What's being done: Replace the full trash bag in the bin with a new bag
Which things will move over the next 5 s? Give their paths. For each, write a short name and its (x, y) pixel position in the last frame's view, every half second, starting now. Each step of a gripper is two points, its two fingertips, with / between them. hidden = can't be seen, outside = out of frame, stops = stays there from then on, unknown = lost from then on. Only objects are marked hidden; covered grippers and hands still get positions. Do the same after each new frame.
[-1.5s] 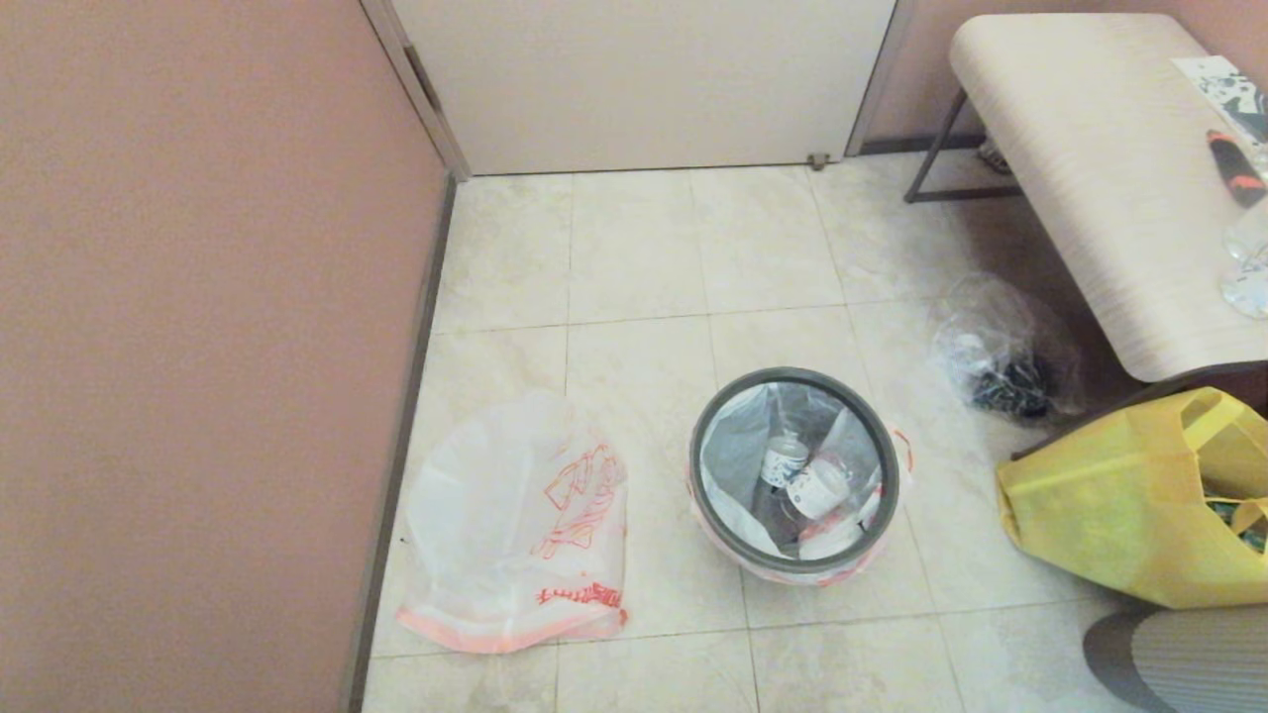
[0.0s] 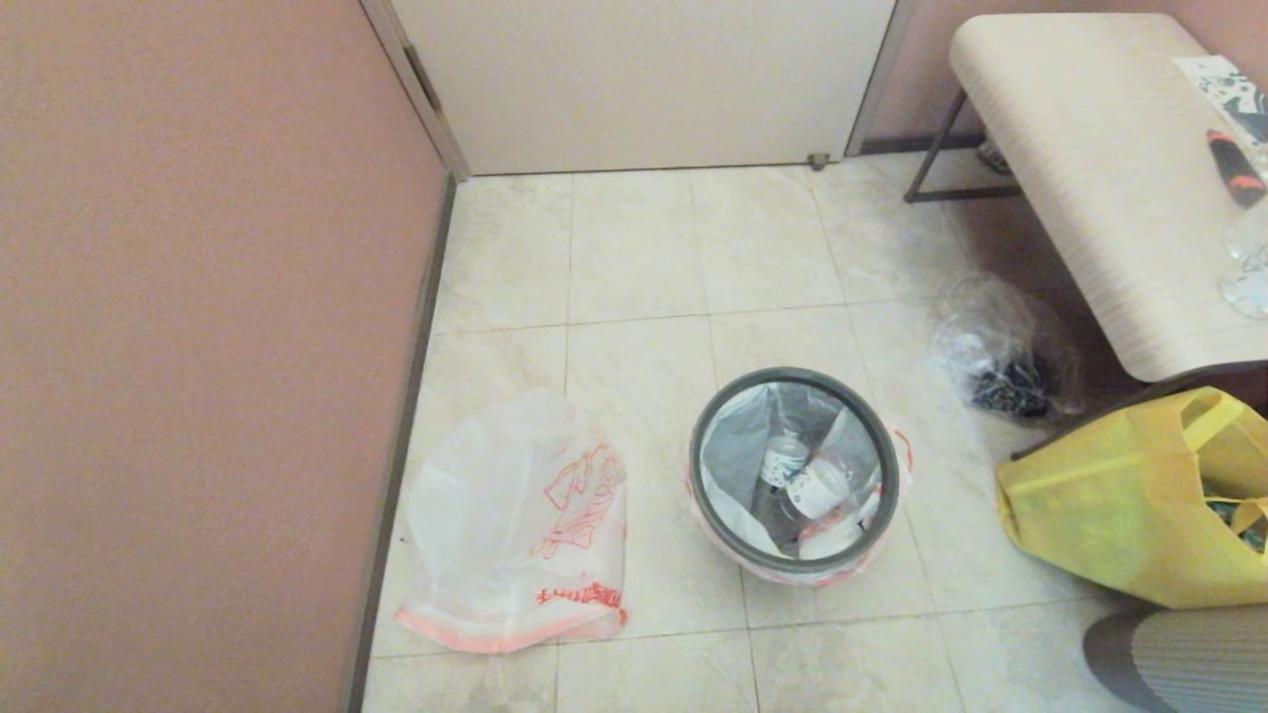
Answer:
gray bin retaining ring: (795, 471) (795, 471) (795, 471) (795, 471) (795, 471) (794, 471) (786, 469) (778, 467) (813, 491) (949, 591) (1010, 648)
robot's right gripper: outside outside (1092, 427)/(1094, 426) (950, 453)/(952, 453) (882, 465)/(915, 457) (865, 464)/(903, 455) (885, 454)/(886, 454) (877, 426)/(879, 426) (926, 442)/(928, 442) (1122, 572)/(1125, 572) (1152, 617)/(1155, 617)

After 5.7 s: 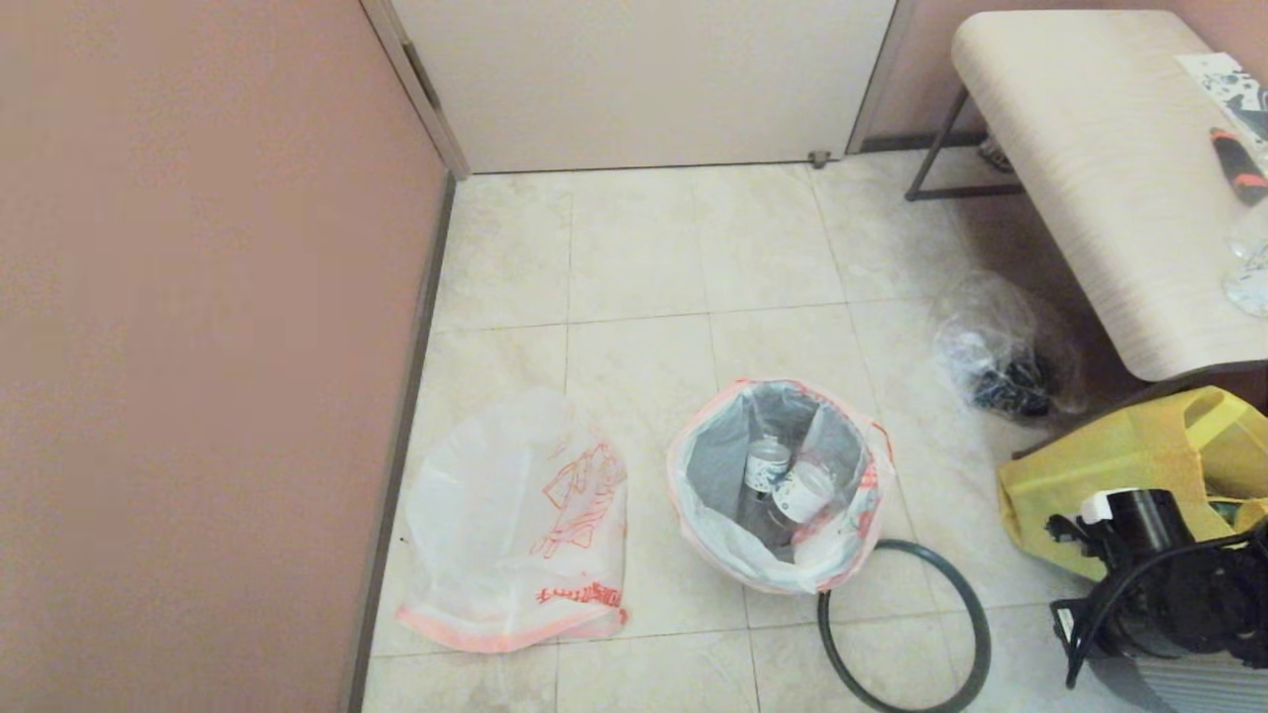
robot's right gripper: (1065, 629)/(1124, 626) (1033, 547)/(1035, 547) (948, 440)/(967, 438) (887, 430)/(941, 423) (876, 441)/(942, 432) (880, 444)/(933, 437) (899, 442)/(901, 442) (900, 432)/(902, 432) (876, 438)/(878, 438) (824, 441)/(825, 441) (796, 433)/(797, 433)

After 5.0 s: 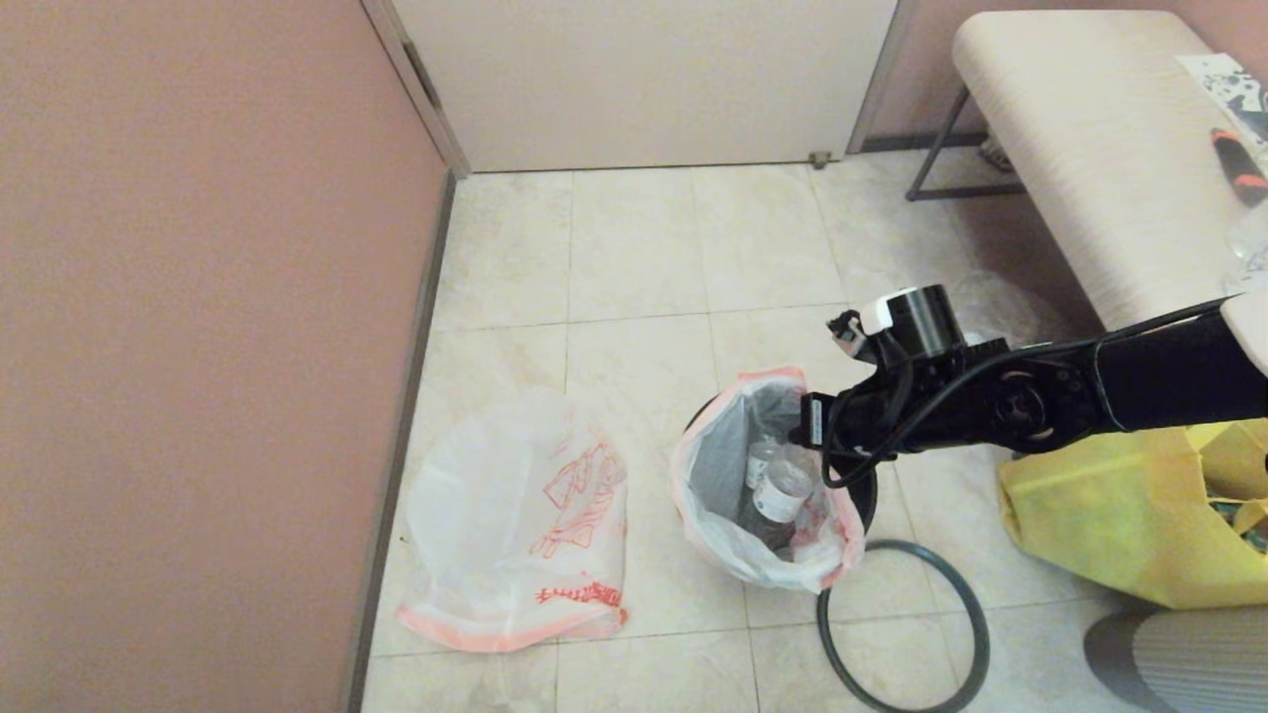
white trash bag with bottles: (767, 479) (764, 461) (761, 443) (777, 404) (871, 285) (937, 205) (895, 277) (832, 318) (780, 311) stops
robot's right gripper: (796, 433)/(797, 433) (760, 390)/(762, 391) (766, 332)/(767, 332) (806, 132)/(808, 133) outside outside (975, 72)/(976, 73) (920, 228)/(945, 235) (936, 272)/(990, 291) (1034, 326)/(1036, 326) outside

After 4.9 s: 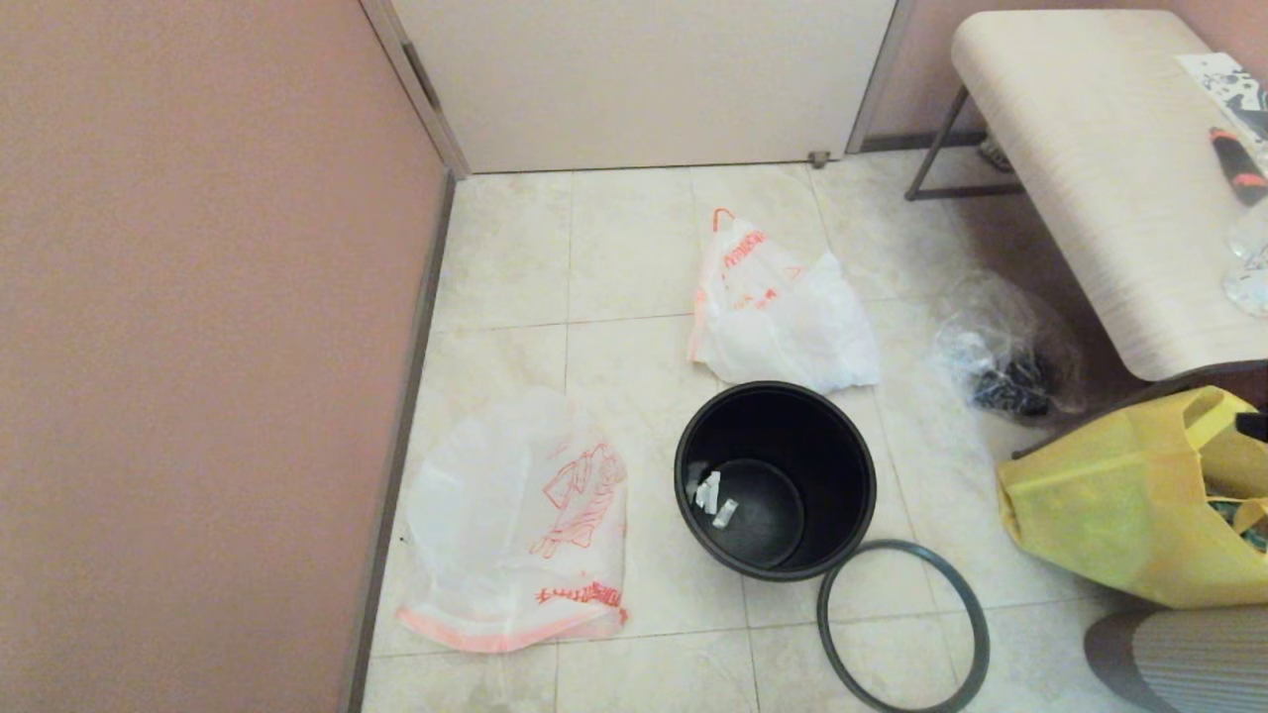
robot's left gripper: outside outside outside outside outside outside outside outside (237, 576)/(239, 578) (451, 517)/(452, 517) (514, 478)/(515, 478)
robot's right gripper: (1245, 412)/(1248, 412) outside outside outside outside outside stops

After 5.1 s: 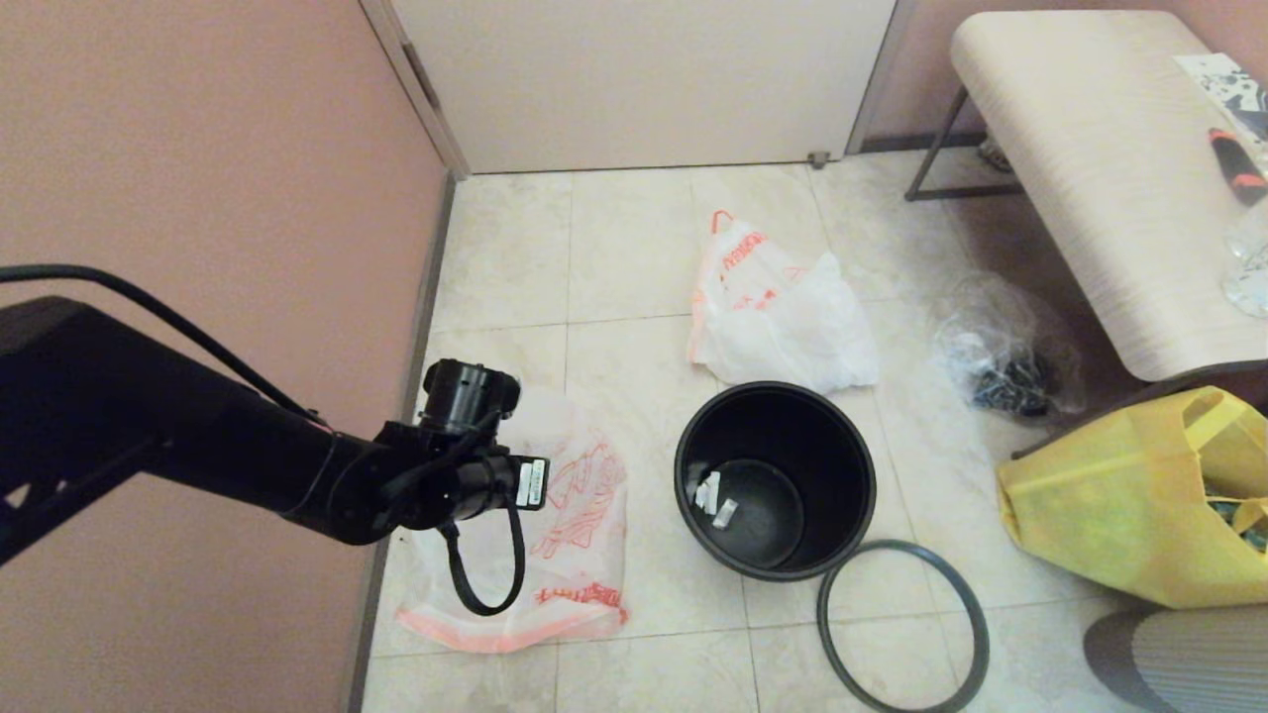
empty white trash bag with red print: (517, 527) (517, 527) (517, 527) (517, 527) (515, 538) (513, 547) (513, 545) (596, 594) (708, 583) (744, 554) (746, 546)
robot's left gripper: (517, 476)/(520, 476) (497, 474)/(546, 482) (500, 433)/(562, 446) (521, 445)/(557, 454) (527, 480)/(529, 480) (493, 489)/(495, 489) (407, 545)/(409, 546) (661, 448)/(664, 449) (803, 463)/(804, 463) (749, 447)/(750, 448) (739, 460)/(747, 464)

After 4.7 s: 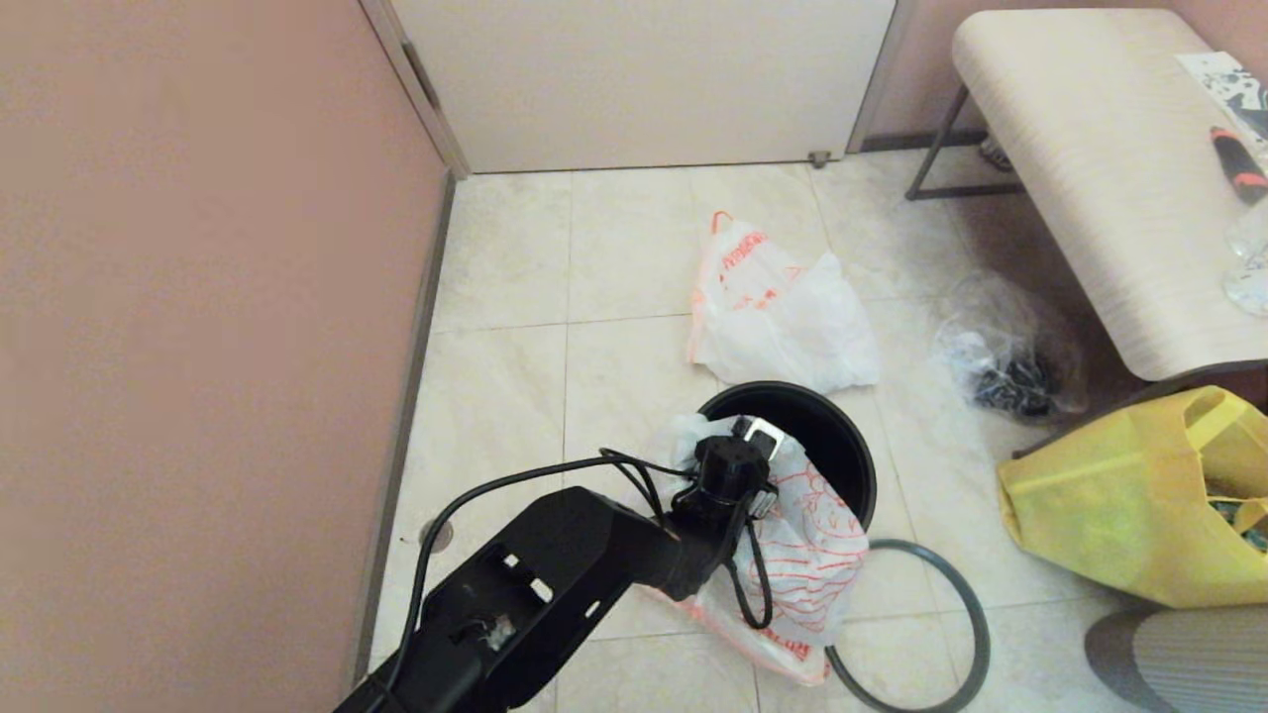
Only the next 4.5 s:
robot's left gripper: (746, 459)/(747, 460) (735, 447)/(762, 463) (736, 464)/(795, 496) (643, 519)/(689, 538) (587, 527)/(592, 529) (572, 525)/(605, 547) (596, 530)/(637, 567) (608, 531)/(651, 574) (618, 533)/(660, 579) (625, 544)/(652, 574)

